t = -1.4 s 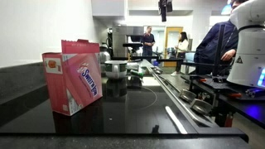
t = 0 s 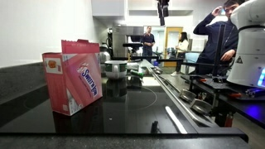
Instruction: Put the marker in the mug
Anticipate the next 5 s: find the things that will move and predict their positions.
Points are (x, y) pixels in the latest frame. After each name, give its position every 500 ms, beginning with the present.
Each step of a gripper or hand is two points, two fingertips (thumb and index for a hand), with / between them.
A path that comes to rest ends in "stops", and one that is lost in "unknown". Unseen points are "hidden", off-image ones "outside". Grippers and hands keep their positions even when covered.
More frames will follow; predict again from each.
green marker: (136, 74) (136, 74) (136, 74) (136, 74) (136, 74) (135, 74) (133, 65) (132, 57) (133, 52) (131, 52) (124, 57)
human hand on the left: (221, 14)/(223, 7) outside outside outside (226, 5)/(229, 1) outside outside (199, 58)/(197, 60) outside outside outside
gripper: (162, 25)/(166, 17) (150, 43)/(145, 39) (142, 59)/(132, 58) (143, 70)/(132, 70) (138, 73)/(130, 74) (134, 73)/(131, 73) (131, 66)/(129, 66) (131, 53)/(128, 53) (130, 44)/(127, 45) (126, 42)/(123, 43) (111, 44)/(108, 45)

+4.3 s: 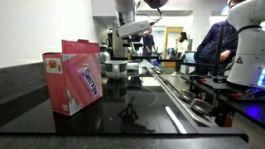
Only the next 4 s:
green marker: (133, 50) (126, 55) (120, 60) (116, 65) (116, 67) stops
gripper: (131, 41)/(128, 42) (114, 43)/(111, 44) (110, 49)/(107, 50) (113, 55)/(109, 56) (117, 55)/(109, 57) (118, 50)/(103, 52) (123, 41)/(110, 41) (129, 41)/(120, 39) (142, 38)/(140, 36)

